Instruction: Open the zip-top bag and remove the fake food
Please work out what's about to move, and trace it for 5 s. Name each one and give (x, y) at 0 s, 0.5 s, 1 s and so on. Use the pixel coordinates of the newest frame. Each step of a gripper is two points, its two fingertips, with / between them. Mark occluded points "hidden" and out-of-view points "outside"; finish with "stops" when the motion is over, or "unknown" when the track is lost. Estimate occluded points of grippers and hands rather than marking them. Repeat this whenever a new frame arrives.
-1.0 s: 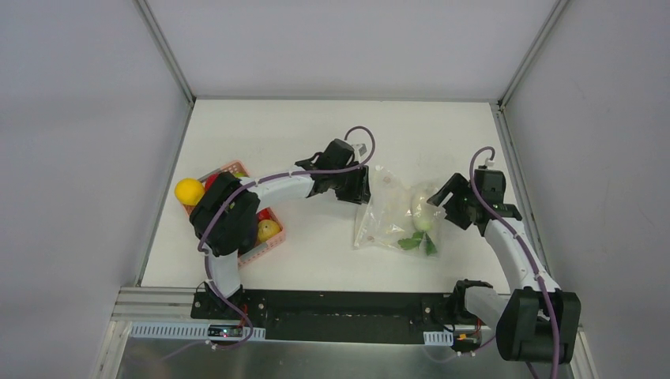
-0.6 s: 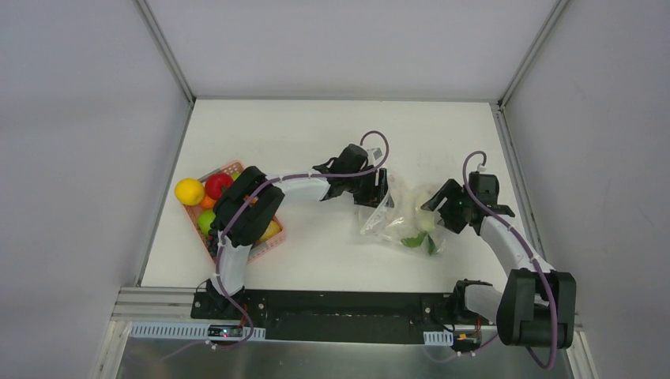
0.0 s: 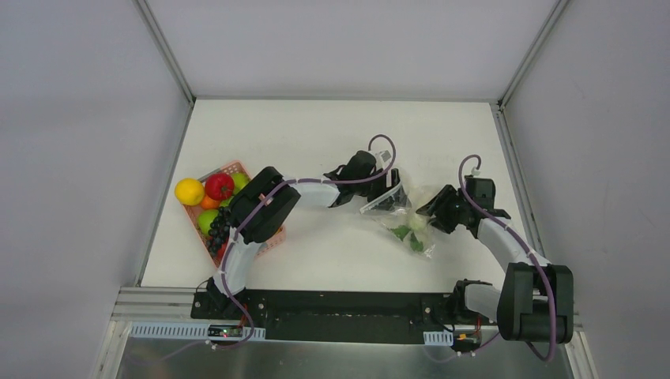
white toy radish with green leaves: (417, 220) (414, 214) (412, 213) (397, 211) (380, 209) (358, 204) (318, 199) (273, 207) (229, 215) hidden hidden
robot's left gripper: (398, 208)/(412, 204) (402, 211)/(417, 208) (404, 212)/(420, 211) (397, 215)/(409, 217) (377, 214)/(389, 217) (357, 201)/(371, 205) (303, 192)/(319, 194) (217, 197)/(236, 197) (196, 205)/(215, 203) (206, 202)/(223, 206) (222, 196)/(236, 205)
robot's right gripper: (418, 211)/(427, 220) (422, 211)/(424, 212) (417, 219)/(417, 219) (418, 220)/(418, 220) (423, 222)/(423, 222) (425, 224)/(425, 224) (431, 219)/(433, 221) (430, 207)/(445, 221) (435, 200)/(452, 215) stops

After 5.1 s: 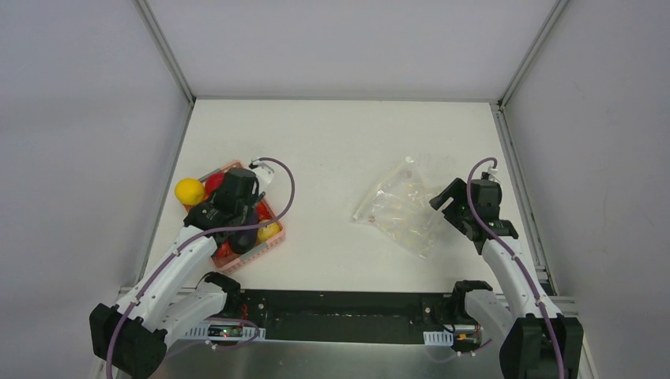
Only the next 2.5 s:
robot's left gripper: (223, 195)/(237, 204) (211, 201)/(230, 212) (207, 205)/(230, 219) (196, 206)/(226, 218) (147, 204)/(191, 199) (93, 227)/(135, 206)
robot's right gripper: (432, 201)/(449, 216) (431, 201)/(448, 216) (431, 201)/(448, 216) (441, 187)/(462, 205) (489, 164)/(515, 186) (518, 166)/(546, 191)

